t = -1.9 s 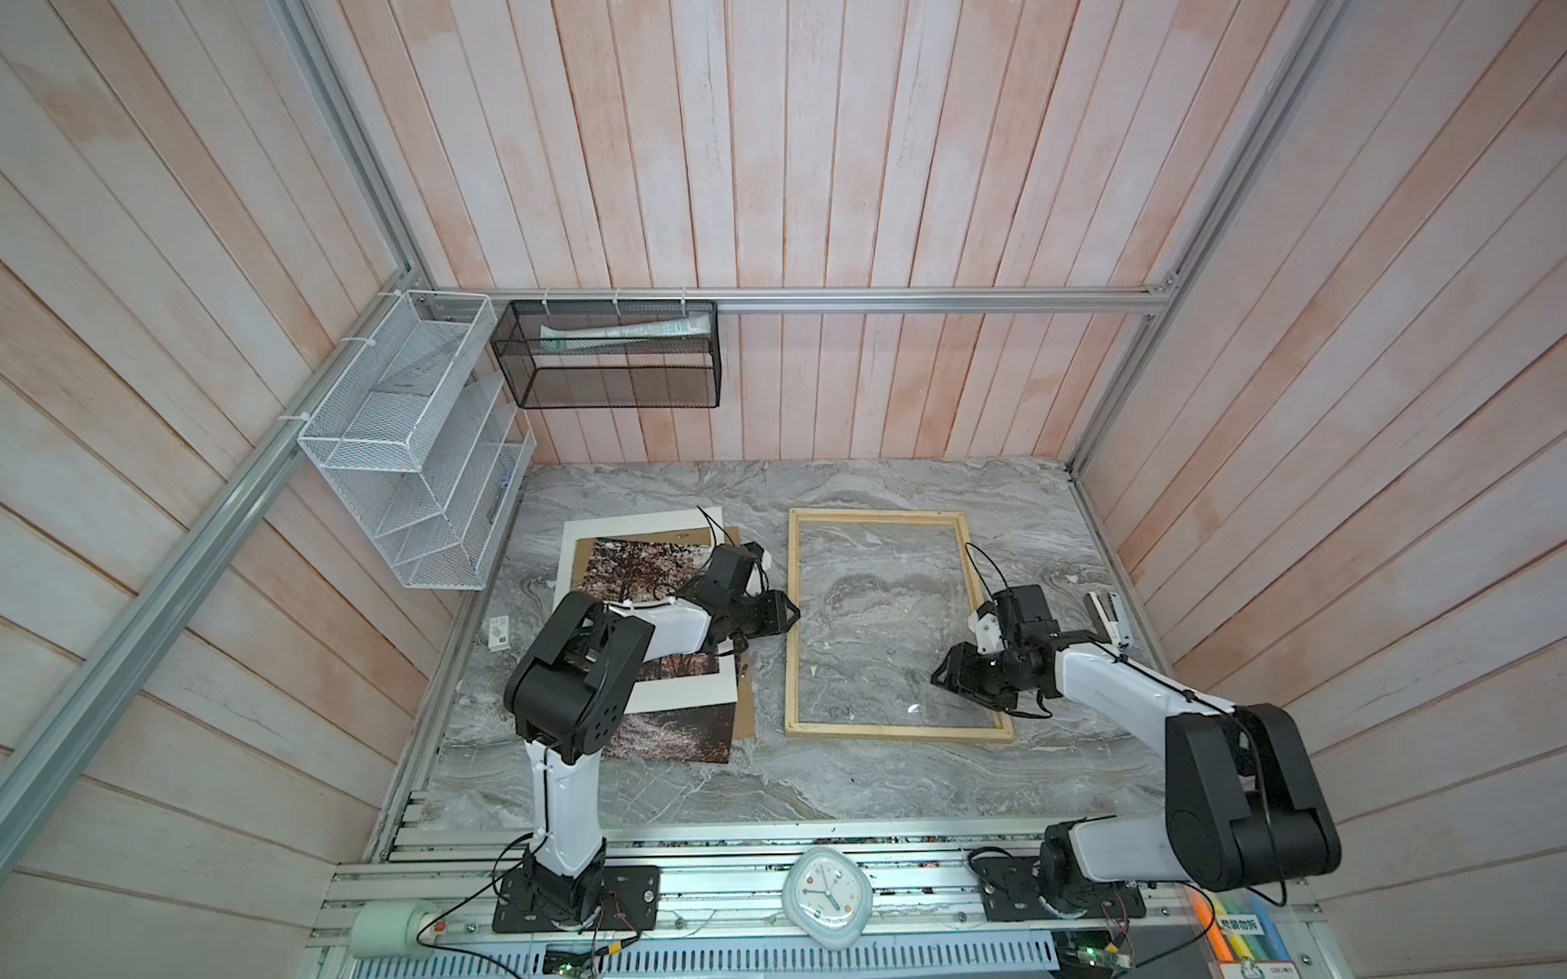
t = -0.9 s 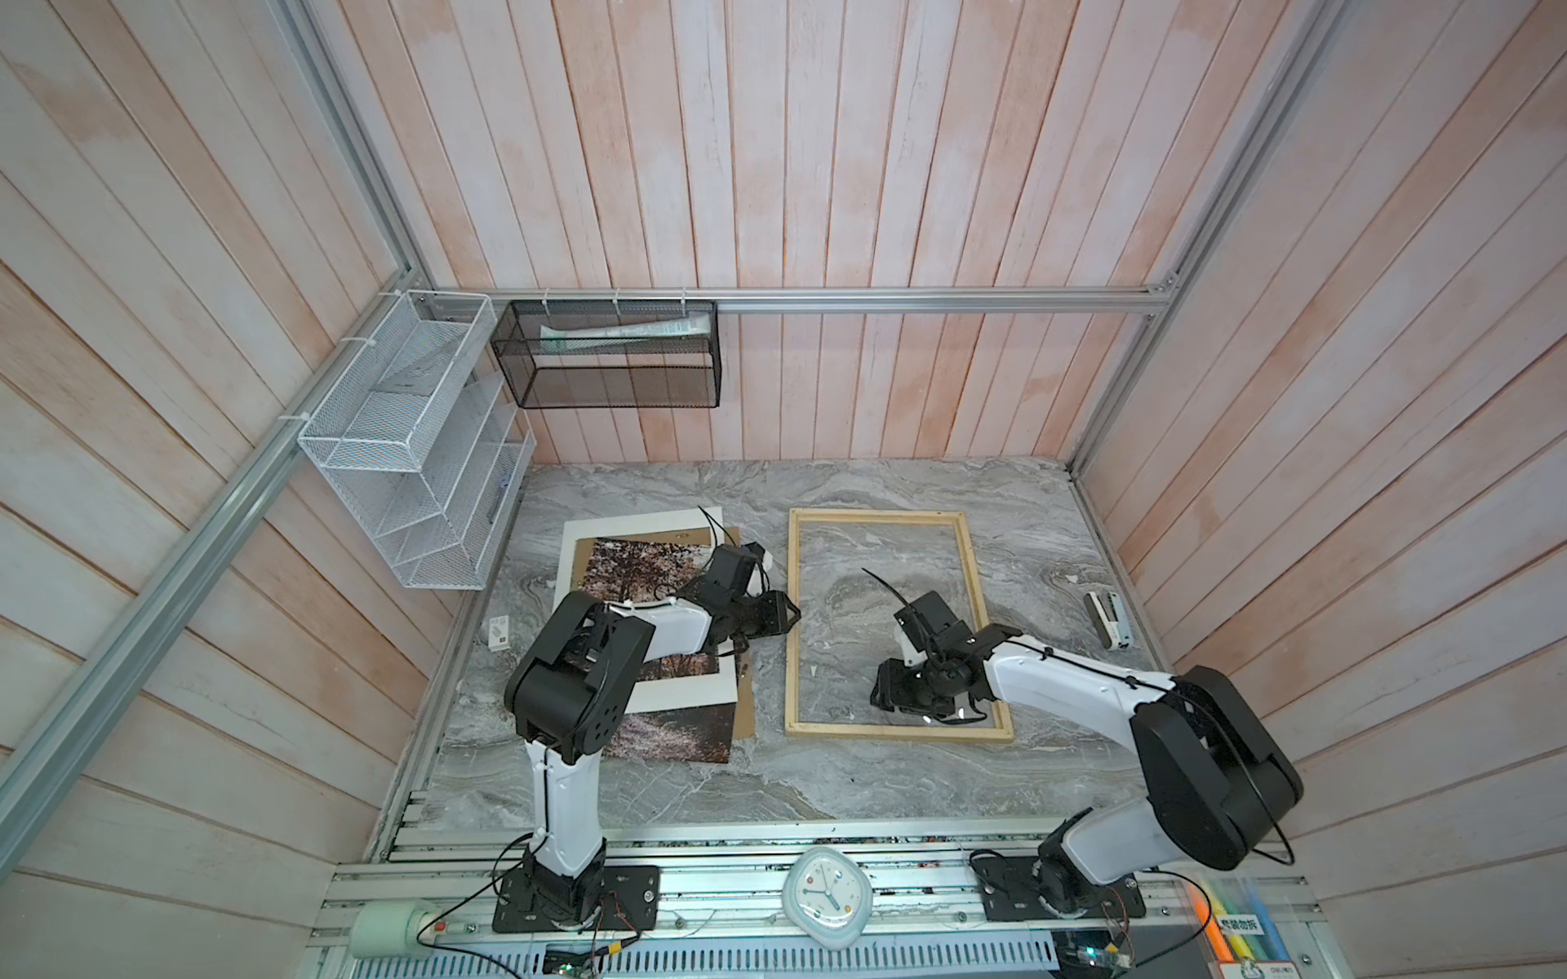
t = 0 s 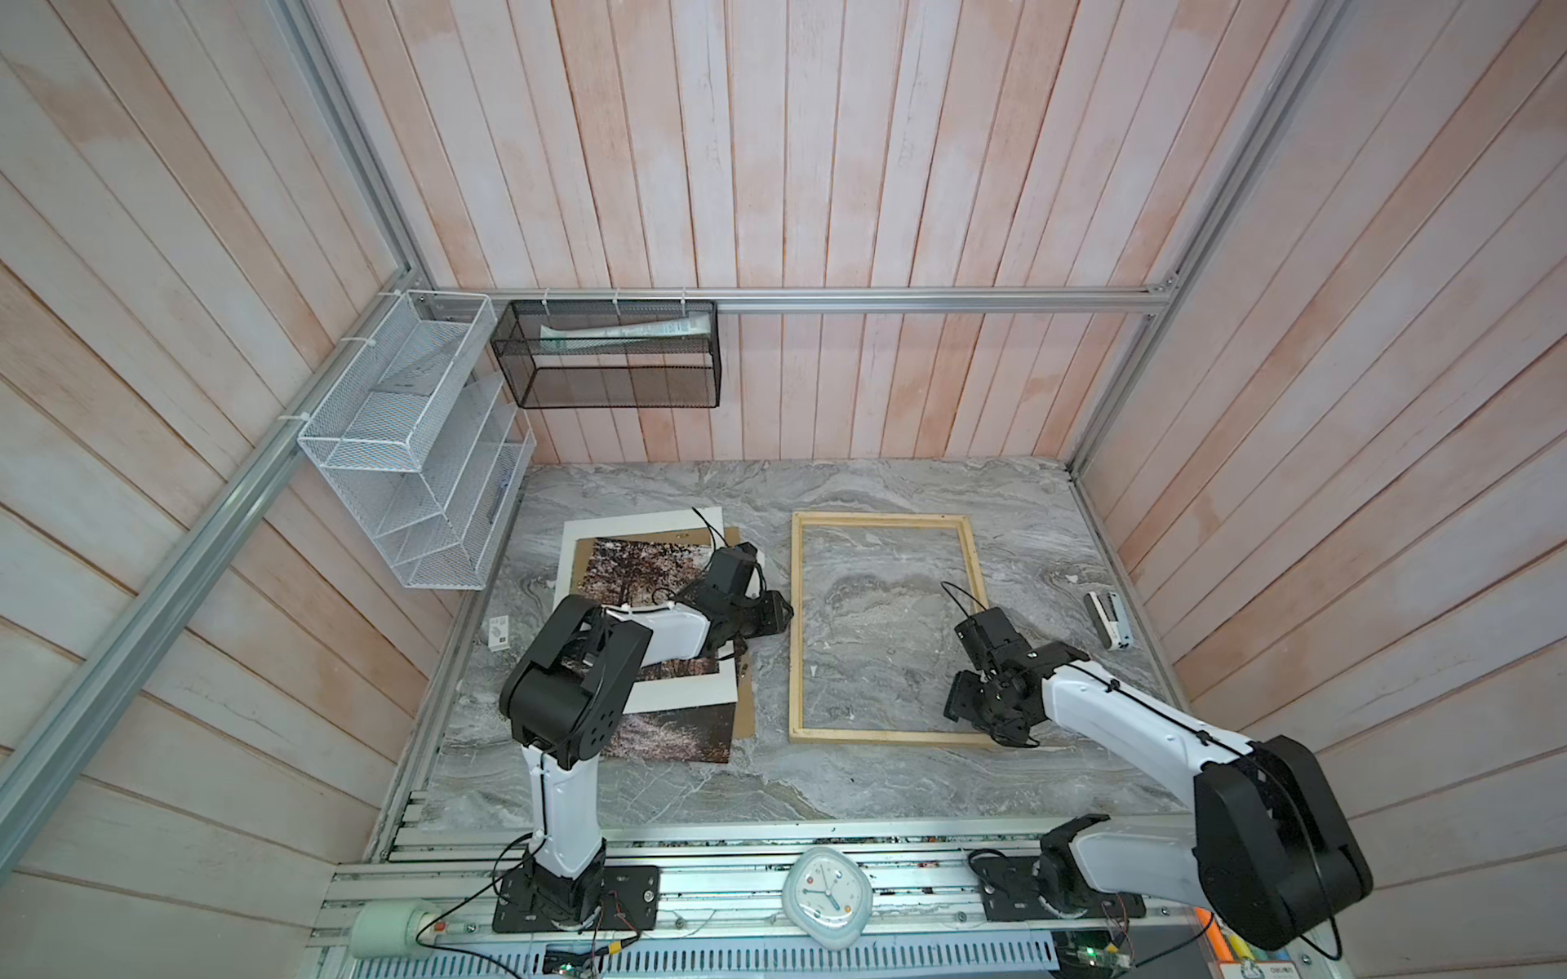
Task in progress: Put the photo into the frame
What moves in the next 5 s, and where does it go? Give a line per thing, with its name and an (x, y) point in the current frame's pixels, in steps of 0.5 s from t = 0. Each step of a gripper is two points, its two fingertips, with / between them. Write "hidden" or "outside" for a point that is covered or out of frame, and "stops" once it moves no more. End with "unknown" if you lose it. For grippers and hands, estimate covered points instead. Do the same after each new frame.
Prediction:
robot's left gripper: (774, 616)/(793, 612) (776, 617)/(794, 613) (786, 625)/(805, 623) (786, 627)/(810, 625) (795, 635)/(819, 634) (800, 644)/(825, 643) (802, 644)/(826, 643) (782, 635)/(808, 634) (715, 614)/(742, 610) (681, 659)/(706, 650) (680, 672)/(704, 662)
robot's right gripper: (956, 712)/(997, 729) (963, 718)/(1004, 735) (959, 711)/(1000, 727) (964, 636)/(1004, 651) (966, 533)/(1002, 541) (945, 518)/(974, 521) (941, 536)/(968, 539) (937, 529)/(963, 532) (928, 529)/(954, 533) (831, 605)/(852, 614) (741, 608)/(761, 614)

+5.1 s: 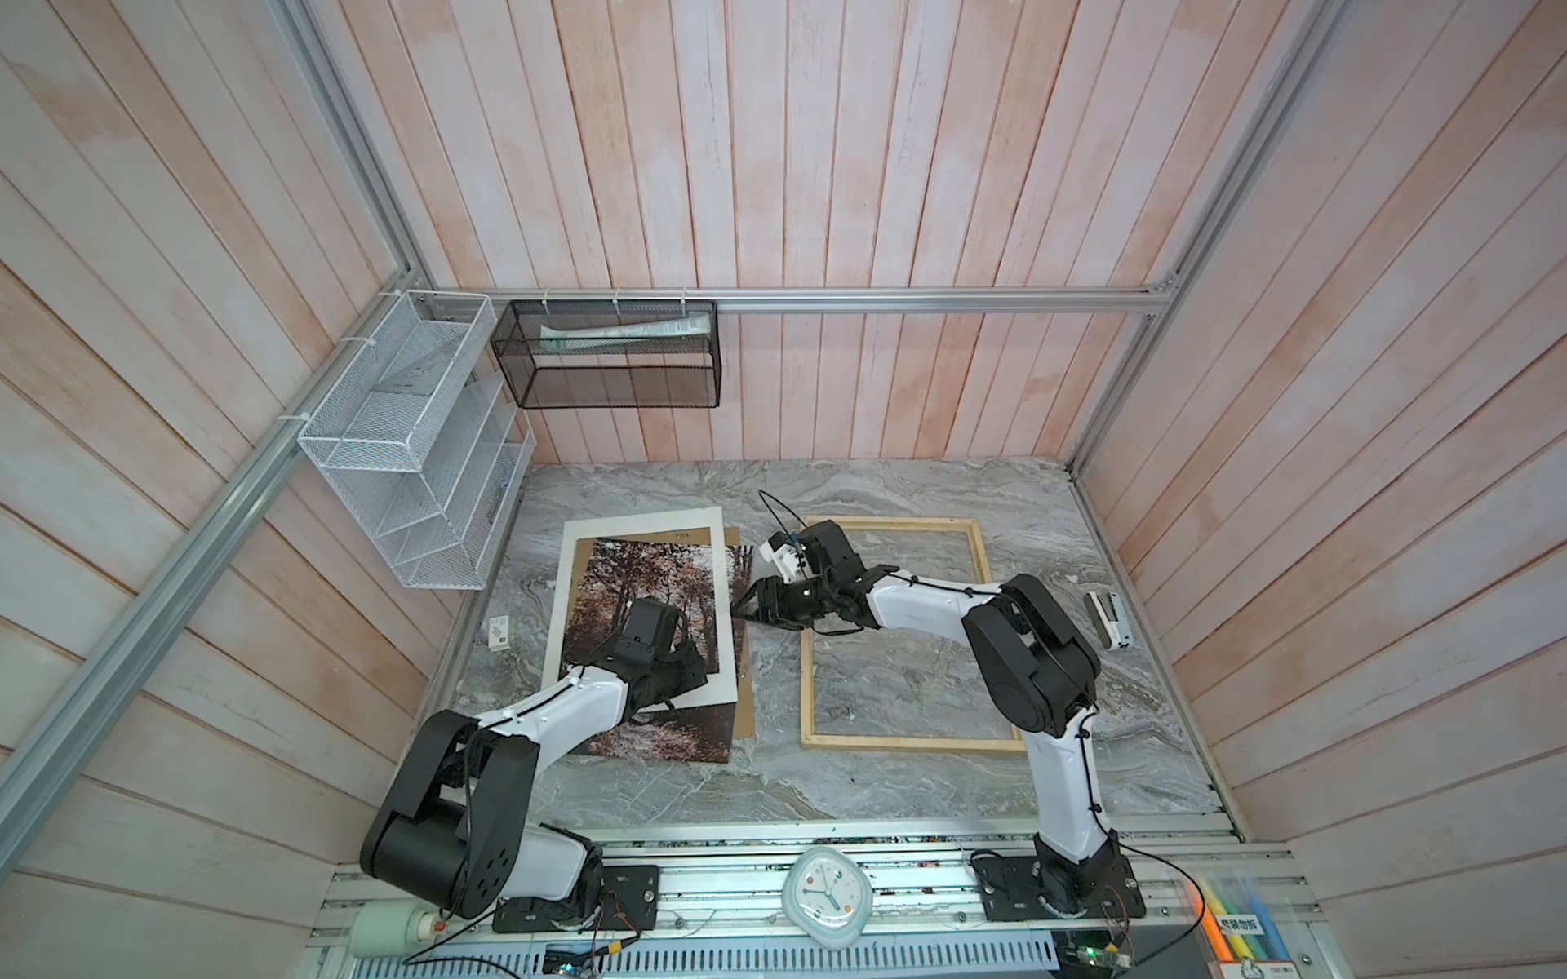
white mat border: (639, 612) (641, 610) (642, 608) (644, 607) (646, 605) (653, 601) (651, 587) (651, 572) (659, 562) (718, 571) (808, 603)
robot's left gripper: (682, 675)/(705, 665) (690, 674)/(711, 664) (698, 669)/(719, 659) (705, 663)/(725, 654) (704, 665)/(724, 655) (692, 643)/(714, 633) (673, 643)/(697, 633) (657, 641)/(682, 631) (656, 641)/(680, 631) (657, 644)/(682, 633) (674, 635)/(702, 626)
robot's right gripper: (731, 613)/(751, 618) (727, 636)/(747, 641) (725, 636)/(745, 642) (731, 638)/(743, 643) (744, 639)/(744, 639) (751, 627)/(751, 627) (741, 611)/(741, 611) (726, 594)/(726, 594) (732, 574)/(732, 574) (801, 588)/(801, 588) (902, 639)/(902, 639)

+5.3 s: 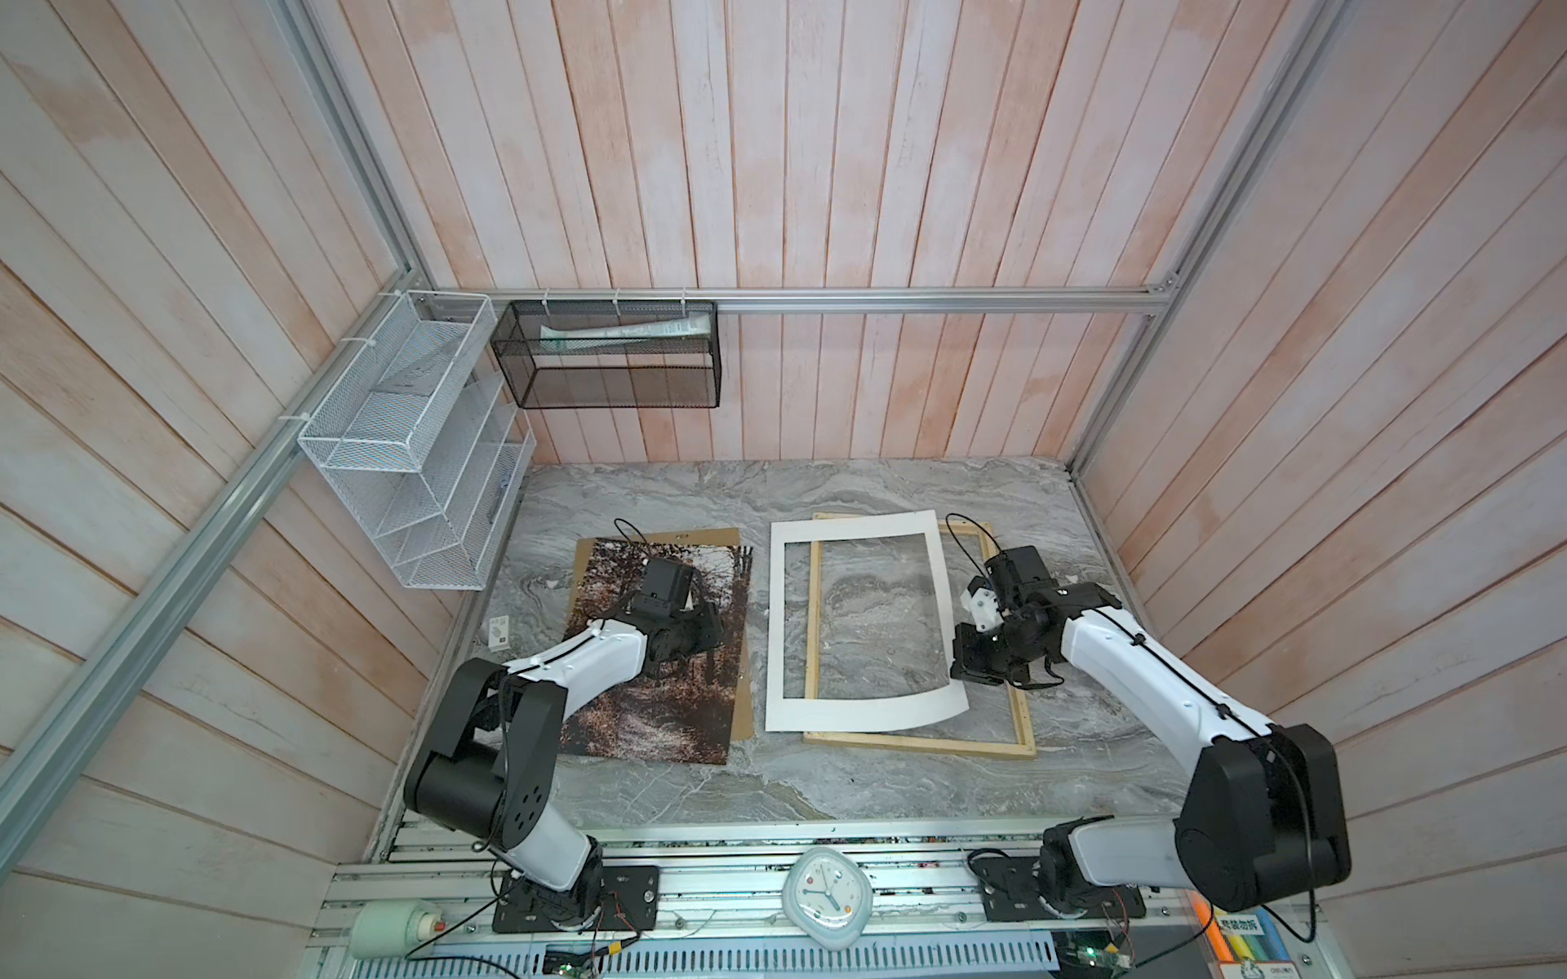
white mat border: (862, 622) (881, 624) (886, 624) (889, 624) (896, 620) (908, 619) (913, 615) (913, 612) stops
robot's left gripper: (697, 636)/(724, 627) (753, 632)/(779, 626) (781, 644)/(806, 640) (798, 640)/(819, 636) (810, 636)/(821, 634) (818, 635)/(829, 632) (819, 639)/(831, 637) (816, 638)/(828, 636) (819, 635)/(831, 634) (816, 628)/(830, 626) (806, 617)/(828, 615)
robot's right gripper: (953, 673)/(953, 673) (981, 679)/(981, 679) (988, 674)/(988, 674) (989, 678)/(989, 678) (992, 672)/(992, 672) (1000, 673)/(1000, 673) (1006, 671)/(1006, 671) (1003, 662)/(1003, 662) stops

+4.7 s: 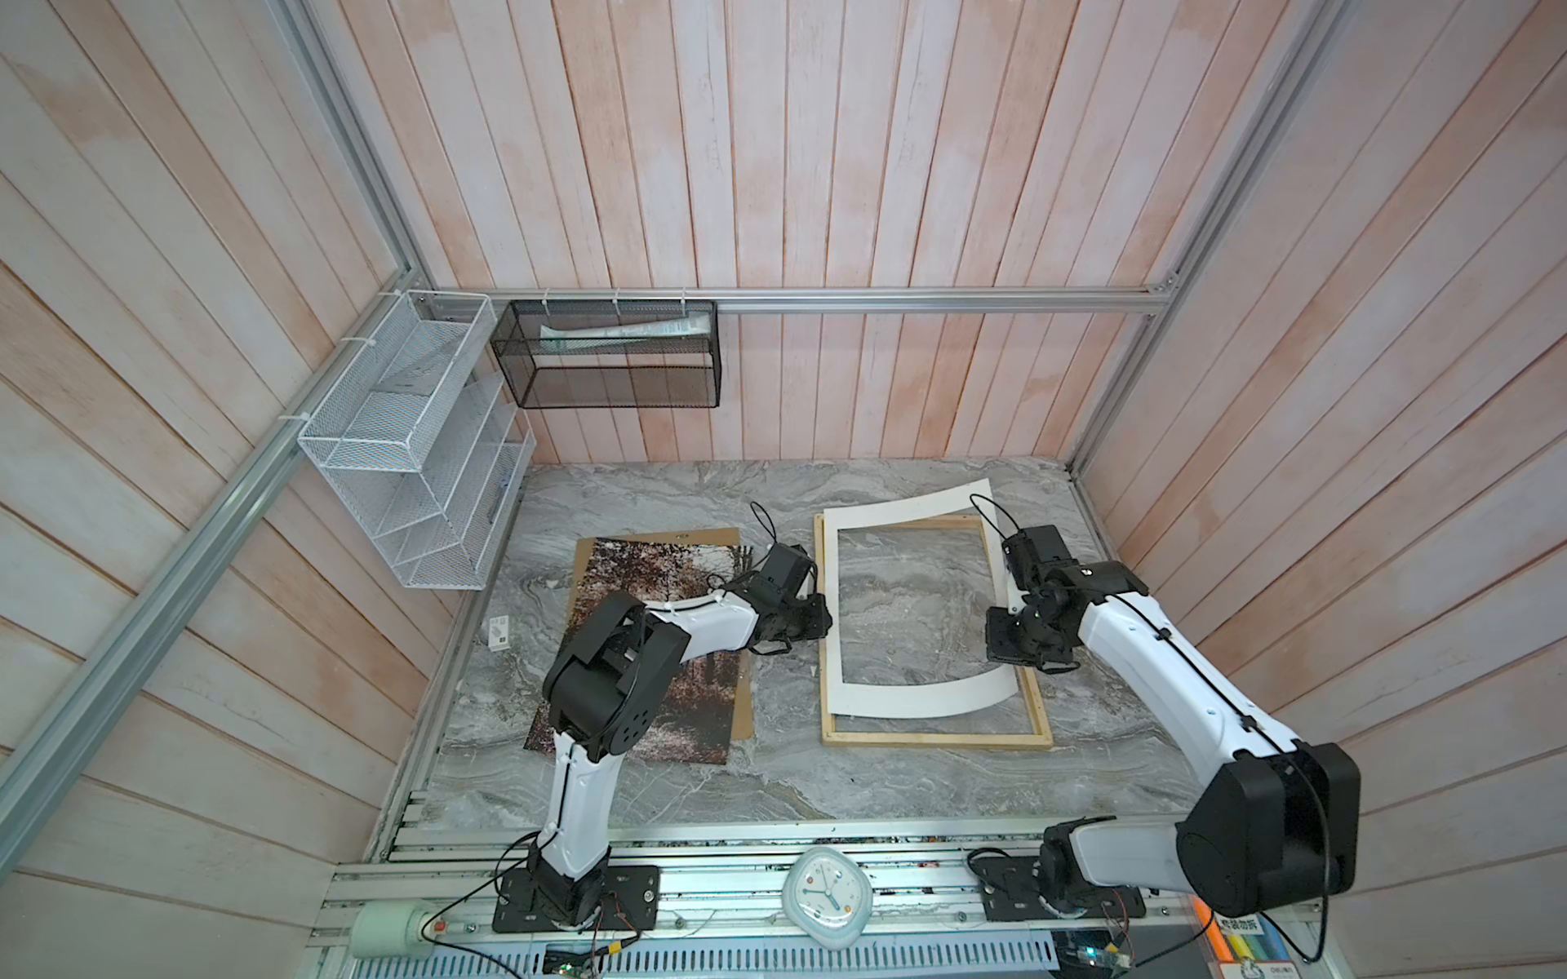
wooden picture frame: (921, 627) (921, 627) (921, 627) (920, 626) (918, 624) (918, 624) (918, 624) (917, 624) (906, 617) (886, 597) (884, 595)
robot's left gripper: (817, 623)/(830, 622) (806, 617)/(828, 615) (806, 617)/(828, 615) (813, 621)/(829, 620) (811, 603)/(819, 601) (794, 590)/(805, 587) (809, 596)/(830, 594) (809, 585)/(823, 584) (806, 577)/(814, 576) (788, 556)/(795, 555) (786, 557)/(805, 556)
robot's right gripper: (1007, 654)/(1007, 654) (1002, 647)/(1002, 647) (1006, 634)/(1006, 634) (1024, 628)/(1024, 628) (1008, 630)/(1008, 630) (997, 637)/(997, 637) (996, 639)/(996, 639) (996, 639)/(996, 639) (991, 640)/(991, 640) (972, 641)/(973, 641) (961, 645)/(961, 645)

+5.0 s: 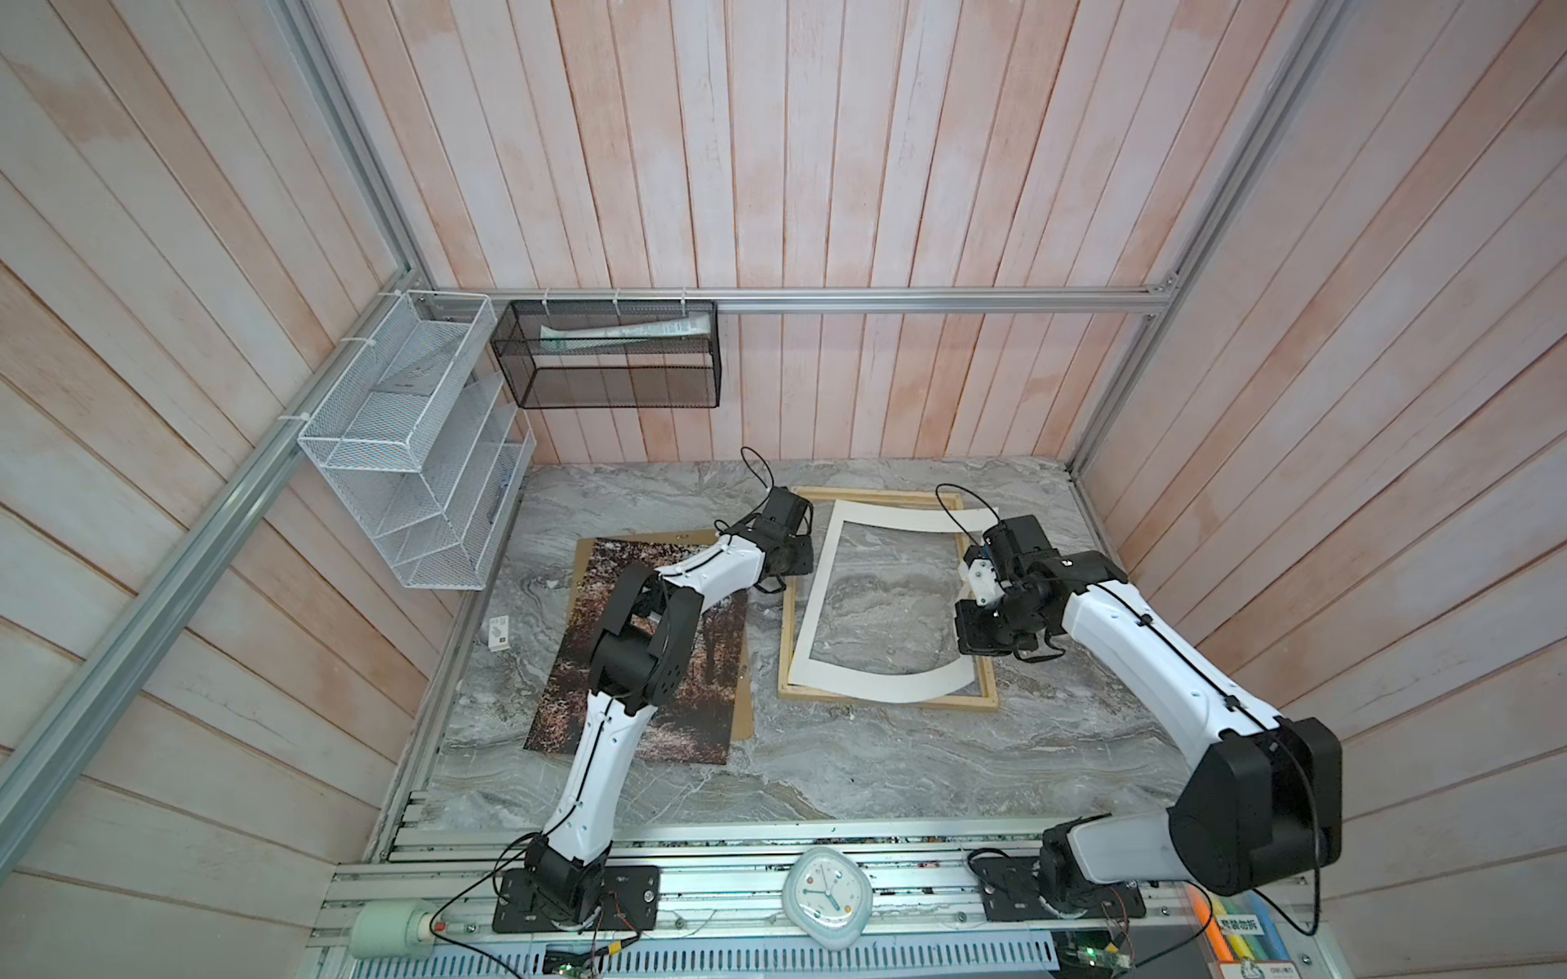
robot's left gripper: (786, 557)/(805, 556) (774, 554)/(793, 551) (758, 563)/(778, 560) (756, 574)/(776, 570) (756, 577)/(776, 573) (756, 577)/(777, 573) (754, 590)/(779, 584) (782, 625)/(807, 620) (804, 636)/(829, 631) (804, 627)/(830, 623) (779, 609)/(806, 606)
robot's right gripper: (961, 645)/(961, 645) (957, 627)/(957, 627) (949, 618)/(949, 618) (944, 621)/(955, 619) (958, 620)/(993, 616) (971, 615)/(1008, 613) (953, 603)/(988, 604) (935, 591)/(966, 597) (929, 589)/(958, 596) (924, 596)/(950, 604) (901, 601)/(919, 612)

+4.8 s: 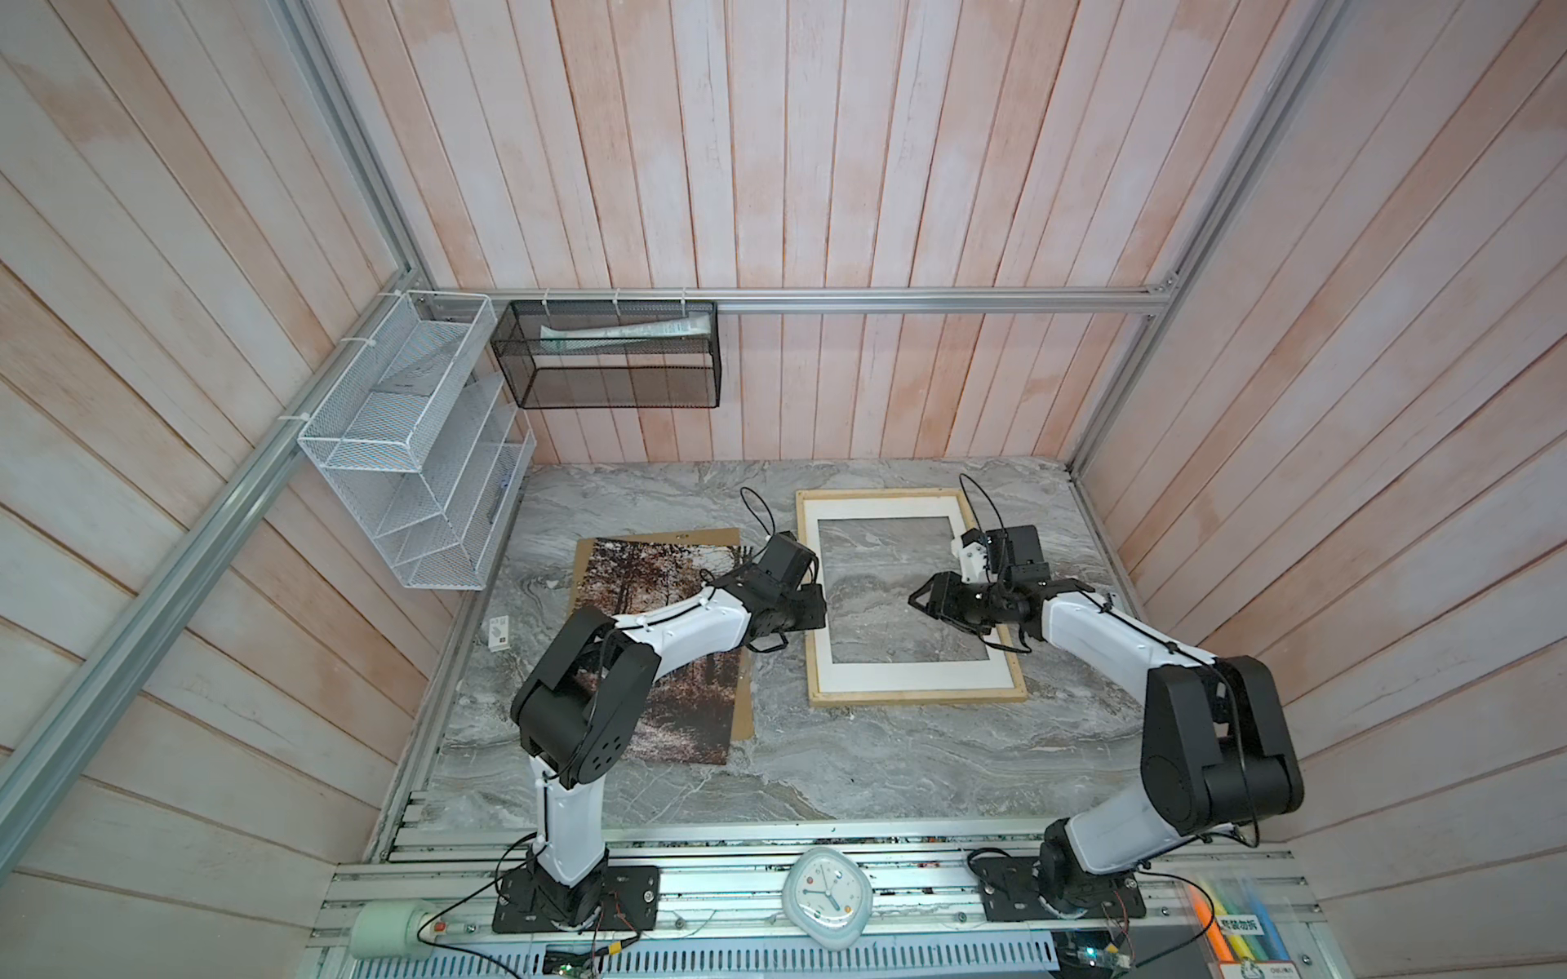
robot's left gripper: (797, 610)/(824, 607) (733, 616)/(762, 611) (684, 657)/(713, 650) (682, 660)/(711, 652) (687, 660)/(714, 653) (689, 659)/(715, 653) (693, 654)/(718, 649) (693, 654)/(719, 648) (692, 655)/(718, 650) (690, 657)/(716, 652) (692, 624)/(721, 619)
robot's right gripper: (911, 599)/(932, 609) (856, 591)/(874, 601) (752, 584)/(770, 590) (737, 595)/(755, 602) (725, 594)/(741, 602) (723, 595)/(736, 604) (723, 597)/(733, 605) (723, 596)/(730, 601) (725, 603)/(729, 606) (725, 605)/(725, 605) (723, 591)/(723, 591)

